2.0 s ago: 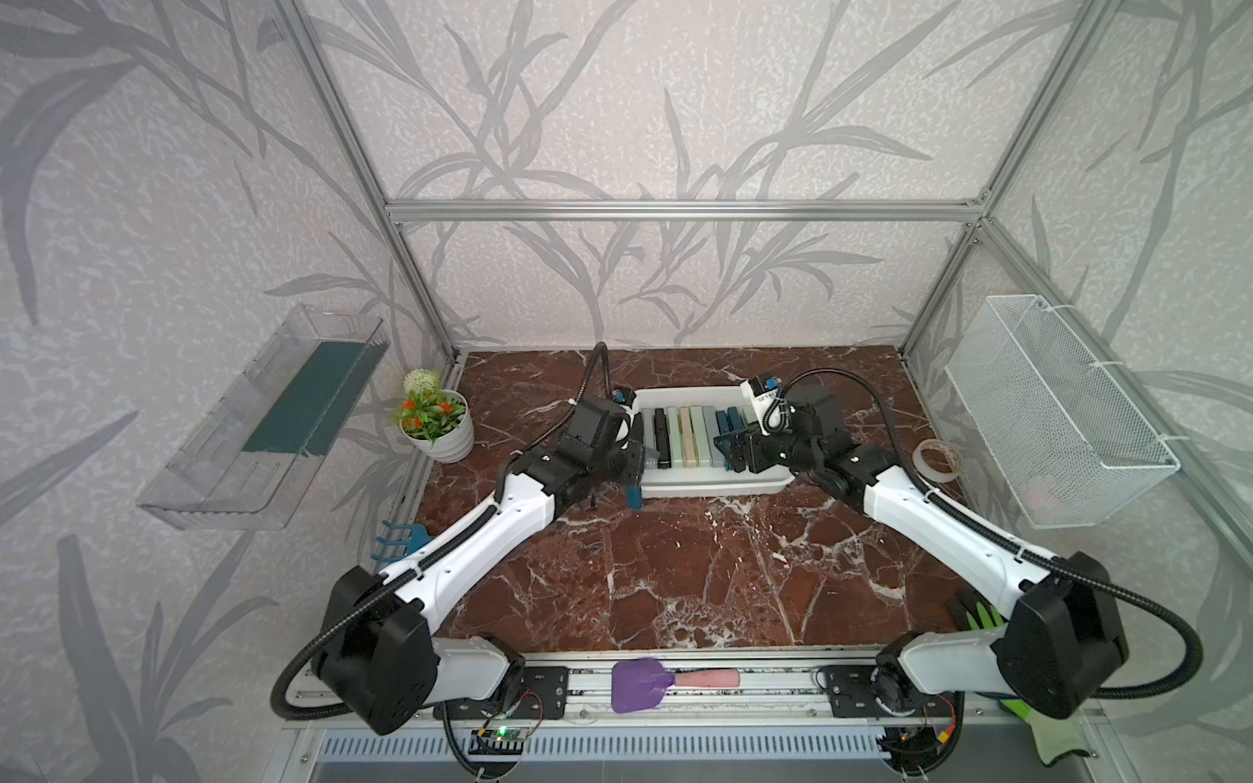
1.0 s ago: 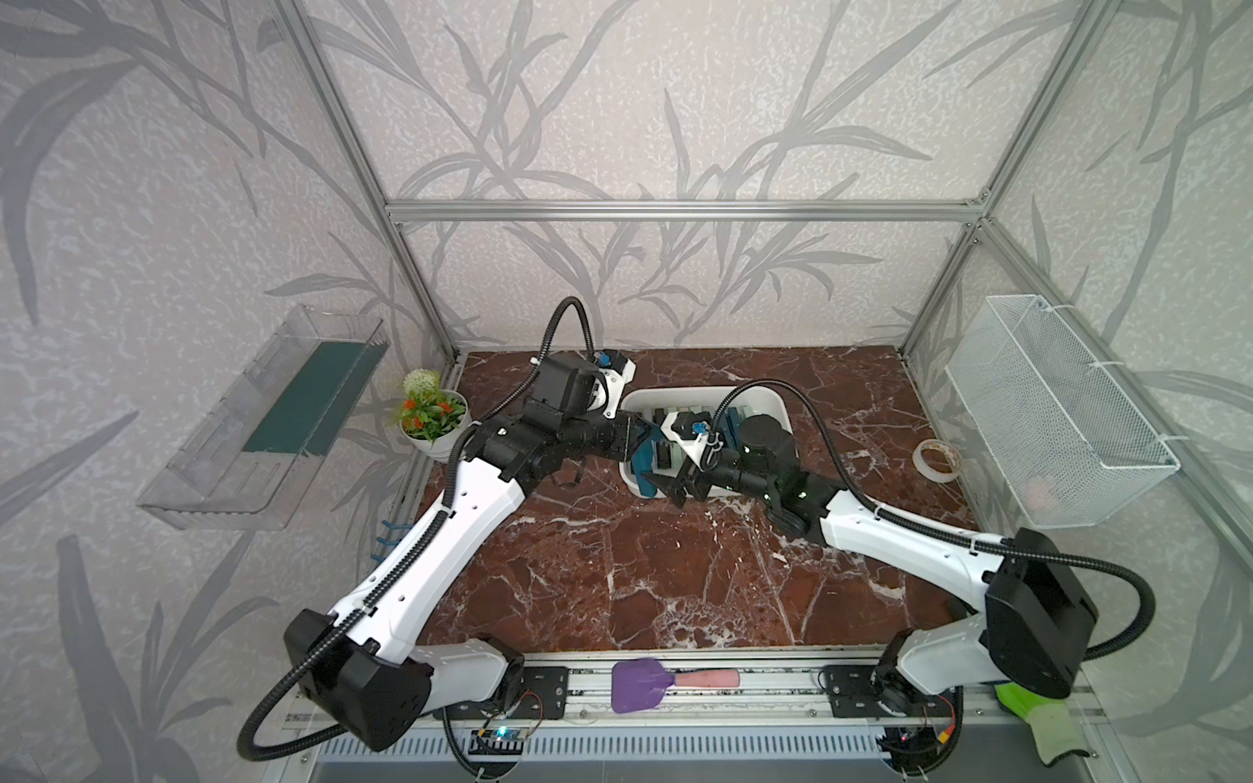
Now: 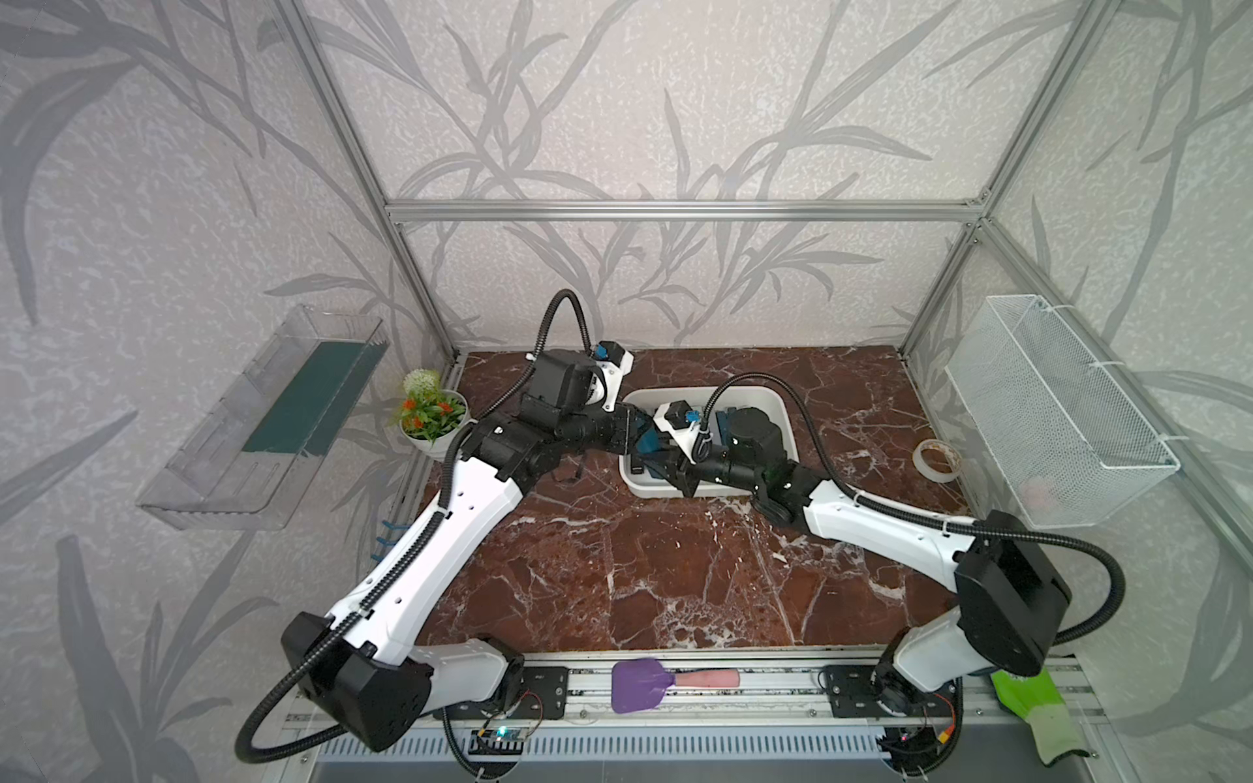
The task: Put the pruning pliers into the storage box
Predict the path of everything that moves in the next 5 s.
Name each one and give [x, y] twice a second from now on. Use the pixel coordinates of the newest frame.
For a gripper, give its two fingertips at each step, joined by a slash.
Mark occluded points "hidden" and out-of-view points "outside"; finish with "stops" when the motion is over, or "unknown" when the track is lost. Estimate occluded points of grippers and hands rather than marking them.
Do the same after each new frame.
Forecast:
teal pruning pliers: [652, 444] [680, 426] [717, 419] [731, 420] [733, 415] [736, 415] [744, 422] [755, 432] [769, 422] [762, 434] [756, 435]
robot's left gripper: [638, 419]/[650, 421] [660, 405]/[671, 407] [712, 378]/[723, 379] [727, 396]/[737, 396] [730, 393]/[740, 393] [727, 393]/[744, 394] [684, 383]/[724, 382] [625, 370]/[667, 368] [614, 382]/[654, 379] stops
robot's right gripper: [641, 455]/[647, 443] [710, 429]/[732, 410] [741, 427]/[770, 412] [720, 442]/[755, 416] [718, 434]/[738, 416] [724, 432]/[733, 424] [735, 434]/[746, 429] [747, 432]/[759, 428] [769, 423]/[782, 419] [766, 435]/[778, 431] [758, 439]/[779, 432]

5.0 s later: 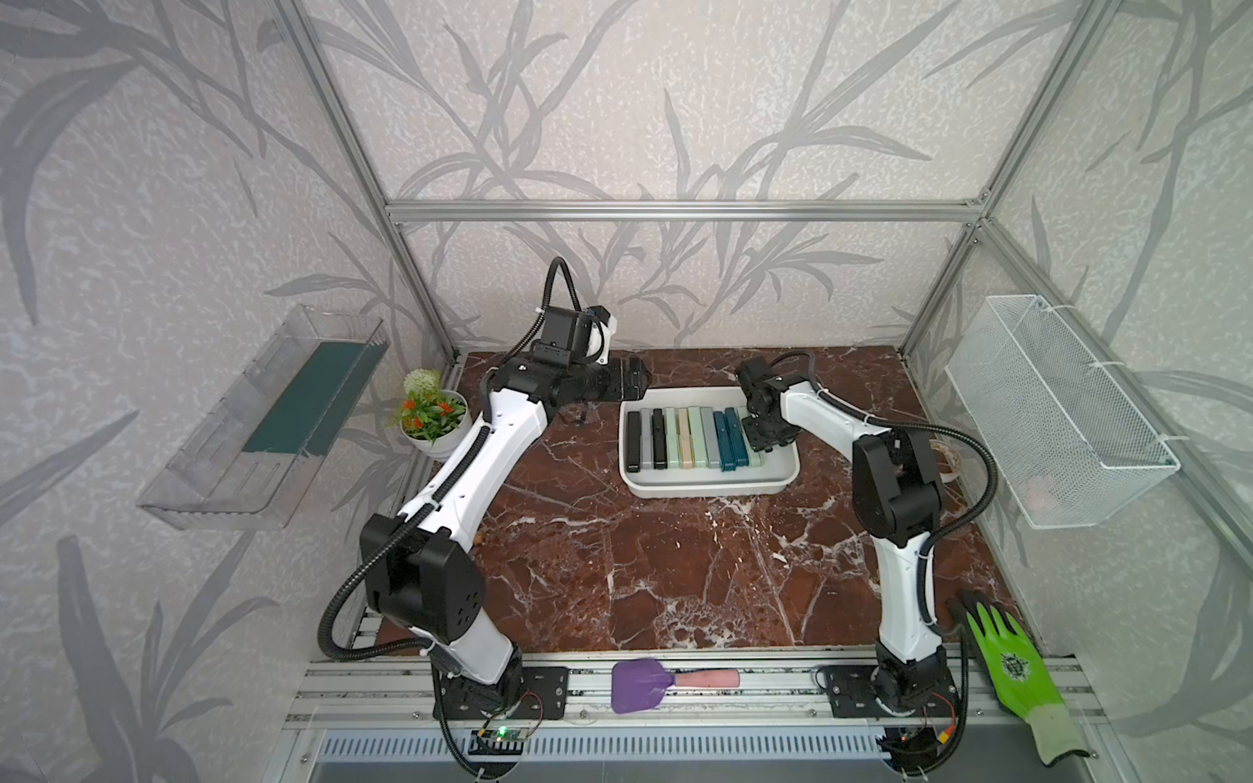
robot's left gripper: [610, 381]/[652, 379] [610, 381]/[652, 379] [611, 381]/[652, 379] [612, 381]/[653, 379] [613, 381]/[654, 380] [613, 381]/[654, 380] [615, 383]/[655, 382] [610, 386]/[651, 385] [495, 434]/[546, 421] [468, 476]/[517, 460] [484, 468]/[531, 457]
robot's right gripper: [758, 439]/[779, 432] [765, 436]/[778, 432] [760, 440]/[779, 434] [768, 437]/[780, 433] [762, 438]/[783, 432] [757, 441]/[788, 433] [767, 444]/[794, 437] [768, 445]/[797, 438] [822, 435]/[860, 438] [833, 460]/[871, 465] [811, 459]/[857, 458]

